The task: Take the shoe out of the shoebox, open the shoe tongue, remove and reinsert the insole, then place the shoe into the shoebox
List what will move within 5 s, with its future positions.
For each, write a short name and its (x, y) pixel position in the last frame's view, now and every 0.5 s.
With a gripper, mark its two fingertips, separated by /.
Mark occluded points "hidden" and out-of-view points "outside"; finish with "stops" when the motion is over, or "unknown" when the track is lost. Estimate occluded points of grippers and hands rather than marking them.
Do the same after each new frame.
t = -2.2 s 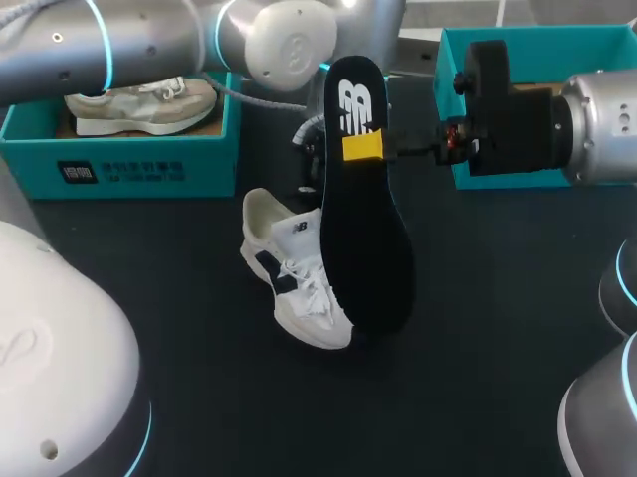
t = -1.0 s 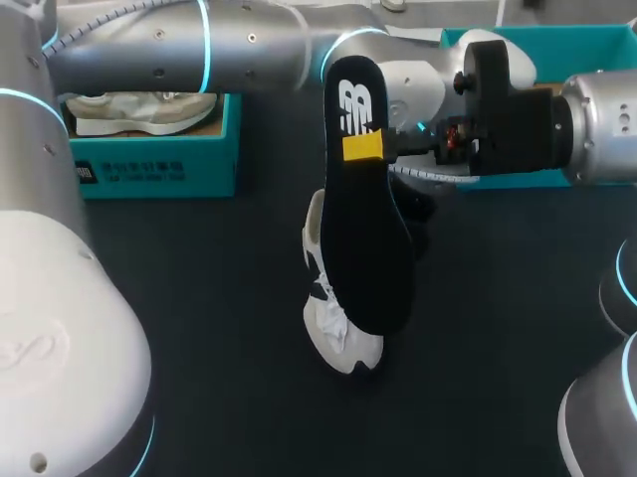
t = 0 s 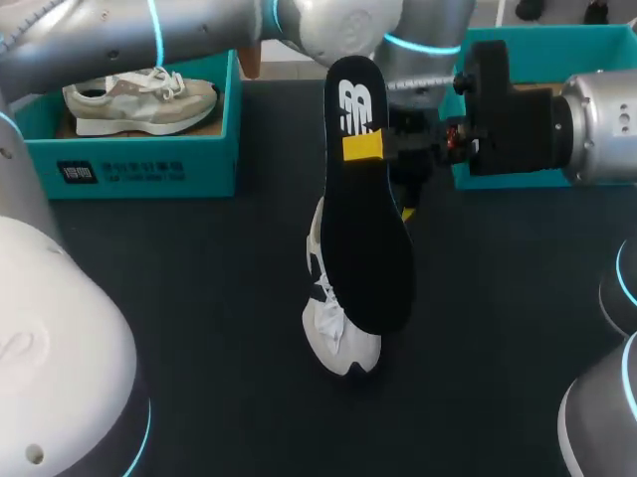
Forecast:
black and blue insole: (365, 202) (376, 194) (423, 171) (449, 157) (442, 151) (427, 146) (398, 145) (368, 144) (341, 140) (317, 136) (293, 131)
robot's left gripper: (392, 226)/(345, 225) (373, 158)/(316, 168) (332, 129)/(274, 149) (294, 110)/(242, 143) (288, 110)/(245, 151) (286, 108)/(260, 153) (288, 113)/(284, 161) (315, 126)/(318, 167) (345, 135)/(345, 154) (348, 139)/(348, 143) (306, 129)/(306, 133)
robot's right gripper: (343, 156)/(343, 156) (356, 143)/(357, 144) (416, 111)/(416, 112) (447, 105)/(447, 106) (440, 100)/(440, 102) (425, 88)/(425, 90) (393, 95)/(393, 97) (358, 99)/(358, 101) (337, 101)/(337, 103) (332, 99)/(332, 108) (380, 90)/(378, 133)

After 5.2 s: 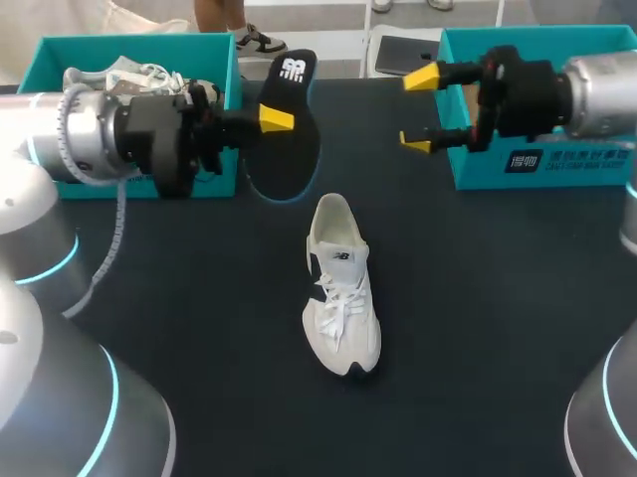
black and blue insole: (284, 129) (274, 137) (265, 146) (259, 144) (257, 136) (261, 134) (265, 152) (268, 175) (288, 189) (313, 201) (313, 198)
robot's left gripper: (292, 129)/(292, 132) (284, 129)/(284, 133) (275, 138)/(275, 142) (268, 146)/(267, 151) (265, 142)/(264, 147) (270, 136)/(269, 138) (273, 135)/(272, 135) (275, 146)/(275, 144) (298, 173)/(297, 170) (318, 176)/(318, 173) (318, 168)/(318, 165)
robot's right gripper: (406, 93)/(403, 140) (428, 94)/(423, 141) (428, 94)/(422, 141) (428, 94)/(422, 141) (428, 94)/(422, 141) (428, 94)/(422, 141) (428, 94)/(422, 141) (428, 94)/(422, 141) (428, 94)/(422, 141) (423, 97)/(421, 142) (372, 93)/(398, 138)

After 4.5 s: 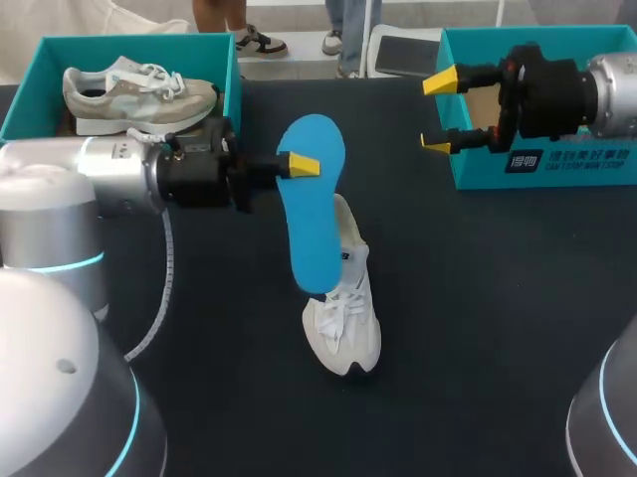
robot's right gripper: (423, 97)/(421, 142) (372, 93)/(398, 138) (360, 97)/(405, 136) (326, 124)/(384, 149) (286, 128)/(353, 145) (284, 129)/(357, 135) (271, 127)/(344, 128) (270, 127)/(343, 127) (289, 126)/(361, 133) (333, 122)/(396, 136) (352, 126)/(402, 151)

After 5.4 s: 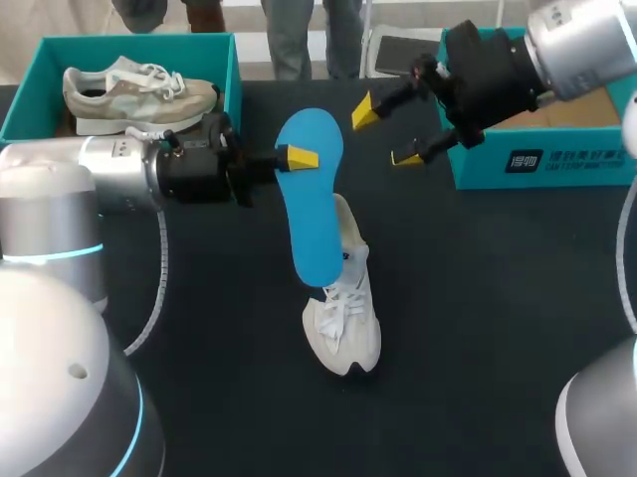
black and blue insole: (313, 194) (313, 194) (313, 194) (308, 169) (305, 128) (299, 102) (295, 107) (294, 130) (296, 138) (307, 140) (329, 143)
robot's left gripper: (317, 168)/(317, 165) (317, 168)/(317, 165) (317, 168)/(317, 165) (313, 156)/(312, 154) (311, 125)/(310, 125) (304, 110)/(304, 112) (304, 112)/(304, 116) (301, 136)/(301, 141) (302, 144)/(303, 148) (312, 147)/(312, 150) (335, 151)/(335, 154)
robot's right gripper: (354, 130)/(390, 161) (367, 141)/(387, 178) (374, 142)/(387, 182) (374, 143)/(387, 183) (373, 142)/(387, 182) (373, 142)/(387, 182) (374, 142)/(387, 182) (373, 142)/(387, 182) (373, 142)/(386, 182) (373, 141)/(386, 182) (358, 150)/(369, 185)

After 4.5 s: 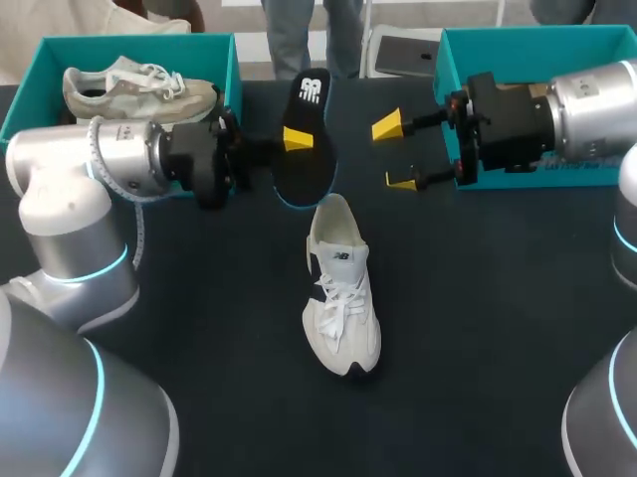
black and blue insole: (307, 140) (329, 143) (346, 143) (362, 143) (368, 140) (385, 118) (389, 94) (379, 87) (375, 89) (365, 102) (363, 105)
robot's left gripper: (312, 147)/(312, 150) (335, 151)/(335, 154) (359, 149)/(360, 151) (369, 149)/(370, 152) (368, 140)/(369, 153) (329, 95)/(329, 153) (296, 130)/(290, 190) (288, 175)/(280, 227) (282, 193)/(272, 245) (282, 194)/(272, 245) (283, 207)/(272, 258)
robot's right gripper: (373, 141)/(386, 182) (358, 150)/(369, 185) (352, 163)/(355, 176) (354, 170)/(354, 172) (358, 168)/(358, 170) (379, 147)/(379, 148) (378, 132)/(378, 132) (365, 134)/(365, 134) (365, 133)/(365, 133) (353, 150)/(353, 150) (356, 153)/(357, 152)

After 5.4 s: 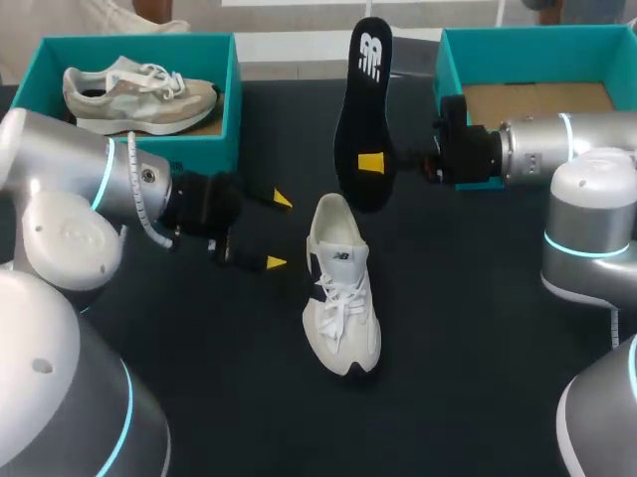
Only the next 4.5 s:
black and blue insole: (366, 117) (355, 129) (338, 138) (332, 159) (332, 184) (335, 203) (336, 206) (336, 205) (336, 213) (337, 229)
robot's right gripper: (358, 167)/(358, 166) (348, 177)/(348, 176) (332, 185)/(331, 184) (327, 203)/(327, 203) (326, 226)/(326, 225) (332, 250)/(332, 249) (332, 239)/(333, 236) (330, 223)/(331, 219) (332, 235)/(332, 234) (333, 249)/(333, 249)

